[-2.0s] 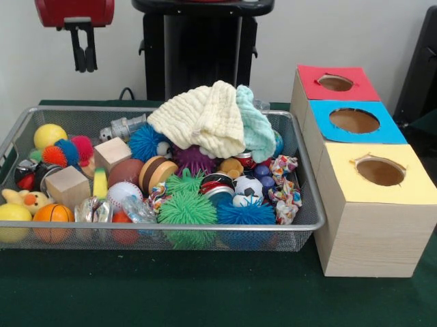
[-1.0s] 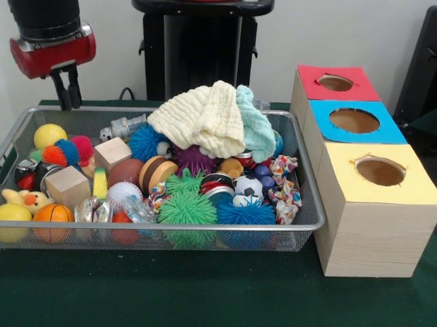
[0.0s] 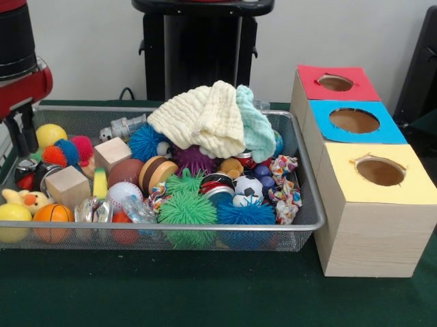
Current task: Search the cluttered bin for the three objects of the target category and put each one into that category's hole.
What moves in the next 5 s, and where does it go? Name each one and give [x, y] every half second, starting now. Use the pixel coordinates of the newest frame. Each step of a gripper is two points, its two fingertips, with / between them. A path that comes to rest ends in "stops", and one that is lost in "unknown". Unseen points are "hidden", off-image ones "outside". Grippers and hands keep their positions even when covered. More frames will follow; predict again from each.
gripper: [24, 156]/[24, 156] [34, 149]/[10, 164] [35, 150]/[11, 164] [43, 159]/[20, 174] [44, 165]/[21, 180] [36, 174]/[14, 189] [45, 184]/[25, 200] [42, 183]/[22, 199] [39, 183]/[20, 198] [45, 187]/[28, 203] [39, 194]/[23, 210]

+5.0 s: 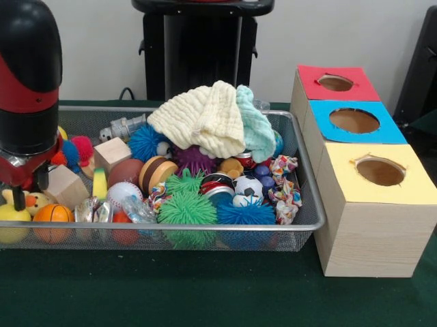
gripper: [39, 194]/[23, 210] [38, 193]/[22, 209] [22, 183]/[5, 199] outside outside outside [3, 137]/outside [2, 139]/outside [15, 146]/outside [17, 150]/outside [15, 153]/outside

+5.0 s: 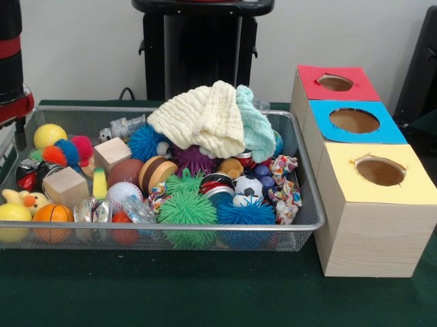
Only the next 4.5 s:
gripper: [15, 153]/outside [15, 153]/outside [23, 155]/[4, 166] [39, 150]/[21, 162] [37, 148]/[19, 160] [43, 158]/[26, 170] [42, 170]/[24, 181] [39, 172]/[21, 183] [38, 172]/[21, 183] [32, 169]/[14, 179]

